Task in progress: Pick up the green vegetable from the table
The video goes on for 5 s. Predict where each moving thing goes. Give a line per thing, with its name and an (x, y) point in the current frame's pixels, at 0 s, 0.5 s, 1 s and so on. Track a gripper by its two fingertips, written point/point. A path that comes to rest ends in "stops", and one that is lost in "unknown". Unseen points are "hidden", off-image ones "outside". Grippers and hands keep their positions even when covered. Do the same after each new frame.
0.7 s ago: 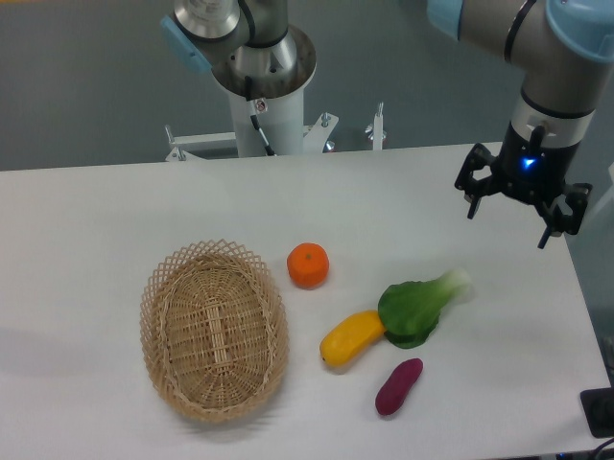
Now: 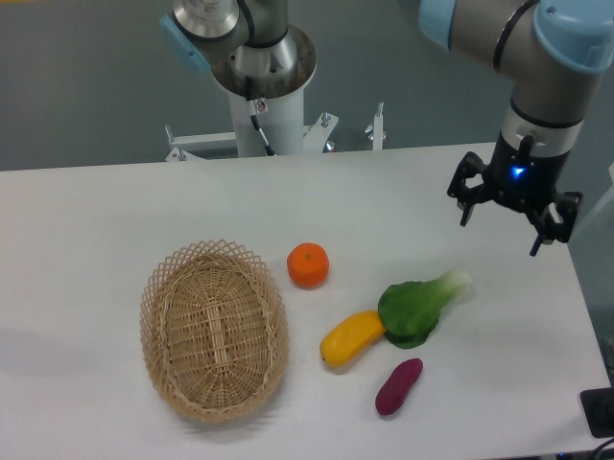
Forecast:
gripper: (527, 251)/(464, 223) (503, 271)/(444, 242) (499, 296)/(453, 257) (473, 298)/(440, 256) (477, 293)/(444, 253) (475, 298)/(442, 260) (468, 298)/(435, 261) (468, 305)/(434, 269) (467, 301)/(440, 272) (467, 291)/(450, 273) (466, 290)/(452, 276)

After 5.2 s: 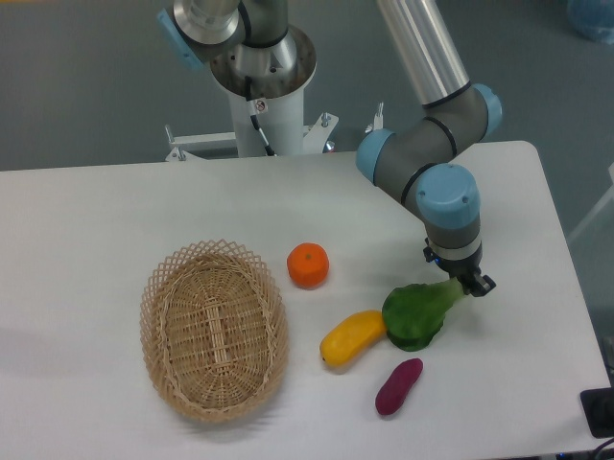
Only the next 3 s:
green leafy bok choy: (423, 310) (435, 313) (447, 316) (408, 336) (375, 352) (366, 352) (361, 353)
gripper: (468, 291)/(454, 276) (481, 285)/(466, 271) (499, 293)/(481, 281) (451, 311)/(429, 301) (419, 323)/(396, 315) (404, 323)/(382, 315) (404, 323)/(382, 315)

